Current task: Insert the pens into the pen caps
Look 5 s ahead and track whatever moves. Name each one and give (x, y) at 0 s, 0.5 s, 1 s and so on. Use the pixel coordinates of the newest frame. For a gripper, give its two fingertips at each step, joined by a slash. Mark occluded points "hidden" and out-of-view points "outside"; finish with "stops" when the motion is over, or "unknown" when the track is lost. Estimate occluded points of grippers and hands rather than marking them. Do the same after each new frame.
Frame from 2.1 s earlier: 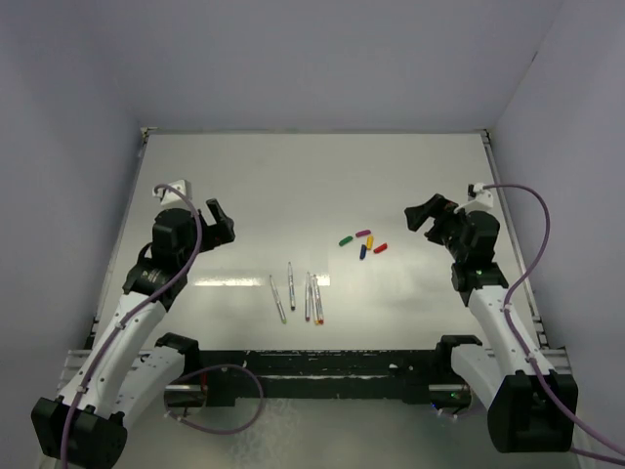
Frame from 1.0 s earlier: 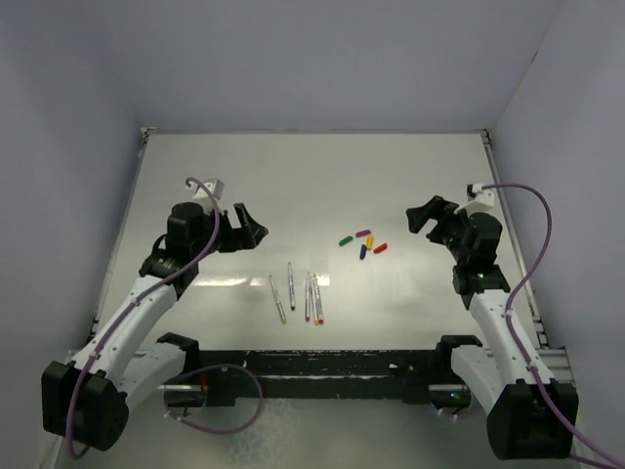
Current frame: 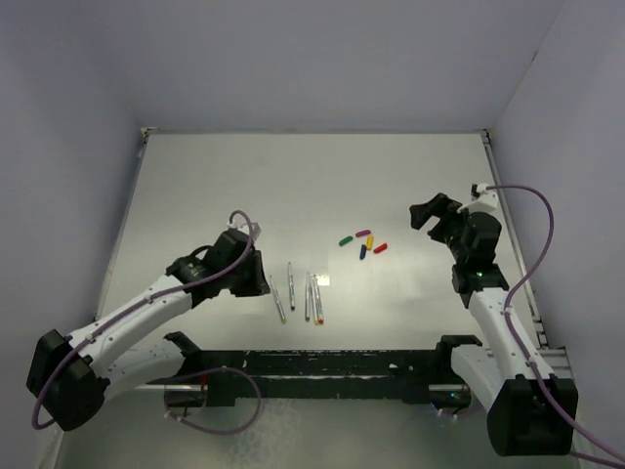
white pen with green end: (277, 299) (277, 299) (277, 299) (276, 299) (272, 301) (271, 302) (270, 301) (270, 301) (270, 301) (270, 294) (268, 278)
robot's left gripper: (265, 291)/(270, 291) (267, 295)/(284, 295) (268, 294)/(285, 294) (264, 298)/(280, 298) (262, 301)/(274, 302) (262, 301)/(273, 302) (267, 300)/(273, 301) (265, 304)/(273, 305) (270, 303)/(272, 303) (271, 303)/(271, 303) (266, 281)/(266, 281)
robot's right gripper: (413, 206)/(440, 216) (412, 207)/(440, 216) (410, 209)/(437, 217) (410, 209)/(437, 217) (410, 208)/(437, 217) (410, 208)/(437, 216) (410, 208)/(437, 216) (410, 204)/(438, 213) (410, 205)/(438, 213) (410, 200)/(439, 208) (381, 203)/(410, 206)

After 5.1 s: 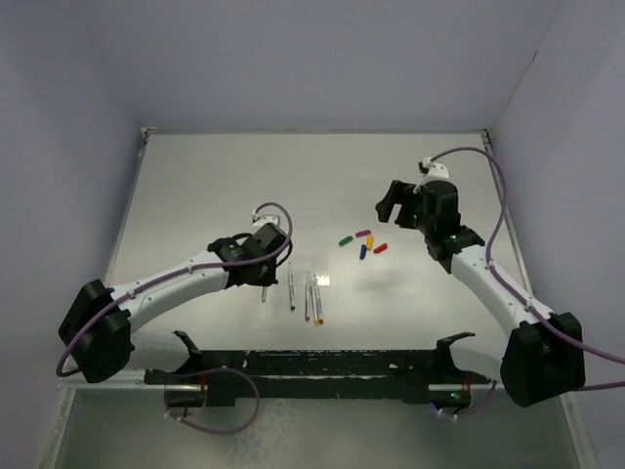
robot's right gripper: (378, 205)/(406, 208) (355, 224)/(356, 224) (334, 230)/(350, 232) (333, 238)/(350, 241) (330, 244)/(352, 248) (325, 235)/(345, 239) (324, 230)/(342, 233) (329, 233)/(345, 234) (330, 236)/(344, 235) (333, 237)/(344, 236) (337, 238)/(337, 238)

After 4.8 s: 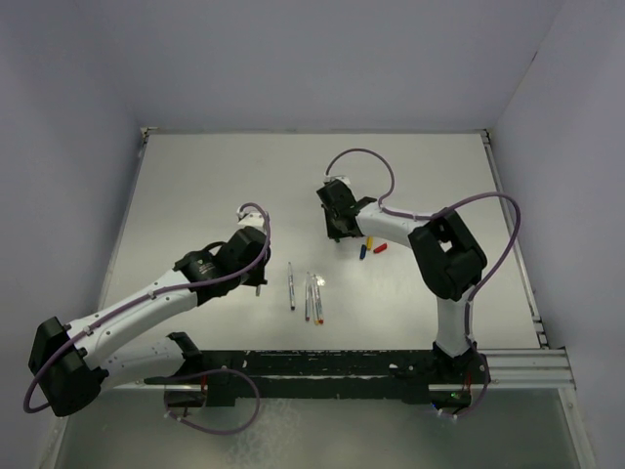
white pen with green end: (260, 269) (260, 269) (276, 259) (292, 247) (305, 234) (317, 223) stops
green pen cap: (337, 236) (336, 236) hidden hidden hidden (323, 183) (319, 182) (318, 183) (318, 184) (317, 186) (317, 192)
robot's left gripper: (262, 271)/(262, 271) (261, 271)/(261, 271) (276, 260)/(276, 260) (297, 254)/(297, 254) (319, 239)/(319, 239) (321, 227)/(321, 227) stops
robot's right gripper: (336, 238)/(338, 238) (336, 236)/(336, 236) (334, 239)/(334, 239) (333, 199)/(333, 199) (326, 184)/(326, 184) (323, 178)/(323, 178) (319, 179)/(319, 179) (319, 179)/(319, 179) (319, 180)/(319, 180) (318, 181)/(318, 181) (318, 187)/(318, 187)

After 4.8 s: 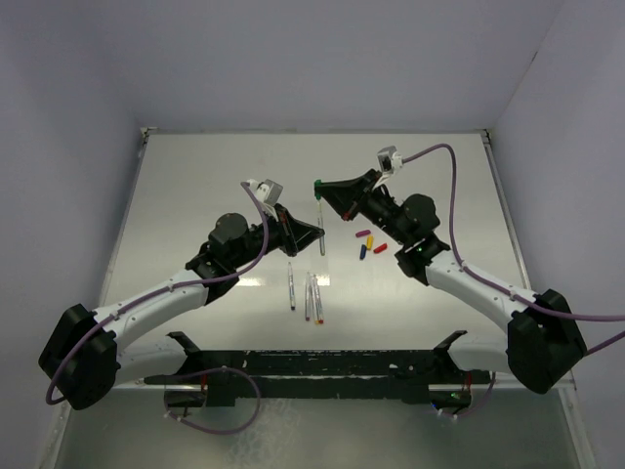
white pen with green end: (321, 227) (320, 225) (316, 223) (310, 221) (306, 219) (304, 218) (290, 207) (282, 214) (276, 219) stops
green pen cap: (317, 190) (316, 195) (310, 197) (304, 197) (302, 195) (299, 194) (283, 183) (279, 192) (274, 199) stops
robot's left gripper: (322, 230)/(322, 230) (322, 228)/(322, 228) (317, 224)/(317, 224) (309, 221)/(309, 221) (307, 220)/(307, 220) (305, 219)/(305, 219) (291, 204)/(291, 204) (284, 219)/(284, 219) (278, 224)/(278, 224) (276, 219)/(276, 219) (274, 220)/(277, 219)
robot's right gripper: (318, 185)/(318, 185) (316, 191)/(316, 191) (308, 196)/(308, 196) (303, 196)/(303, 196) (301, 195)/(301, 195) (298, 194)/(298, 194) (285, 200)/(292, 193) (309, 182)/(326, 178) (336, 177)/(346, 175) (345, 179)/(356, 177) (334, 189)/(362, 185)

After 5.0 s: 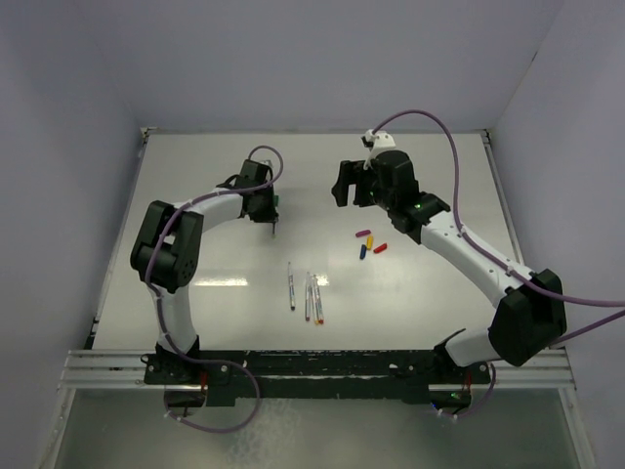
robot's left gripper: (274, 220)/(277, 219) (272, 217)/(277, 216) (279, 237)/(285, 237) (292, 280)/(299, 281) (285, 284)/(297, 286) (284, 286)/(295, 288) (278, 290)/(287, 291) (281, 288)/(286, 289) (285, 289)/(286, 289) (285, 288)/(286, 288) (286, 278)/(287, 278)
robot's right gripper: (334, 189)/(362, 185) (338, 187)/(365, 184) (364, 191)/(385, 195) (373, 204)/(393, 208) (373, 204)/(390, 207) (371, 203)/(387, 206) (370, 204)/(385, 206) (370, 204)/(385, 207) (372, 211)/(386, 214) (374, 232)/(385, 233) (364, 244)/(373, 244)

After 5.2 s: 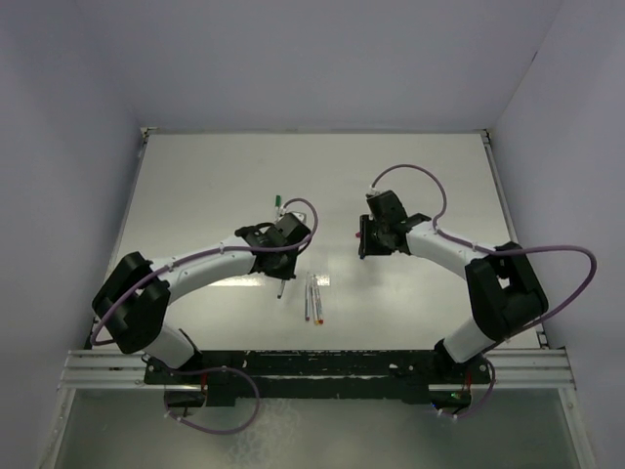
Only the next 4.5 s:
white pen with dark blue end: (287, 275) (288, 271) (288, 271) (288, 270) (287, 270) (286, 271) (286, 266) (294, 251) (312, 232) (326, 224)
blue pen cap: (362, 252) (362, 252) (361, 253) (361, 254) (363, 254) (361, 253) (355, 249) (346, 220) (338, 184) (333, 181)
robot's left gripper: (286, 275)/(287, 276) (288, 271)/(289, 271) (288, 271)/(289, 271) (288, 271)/(289, 271) (288, 270)/(289, 271) (285, 271)/(286, 272) (283, 270)/(284, 270) (294, 248)/(295, 249) (315, 231)/(316, 232) (328, 226)/(329, 227)
robot's right gripper: (360, 251)/(369, 251) (357, 252)/(367, 253) (355, 249)/(365, 249) (357, 249)/(367, 249) (360, 251)/(368, 251) (359, 251)/(362, 250) (358, 250)/(358, 250) (342, 209)/(342, 209) (339, 172)/(339, 172) (334, 174)/(334, 174)

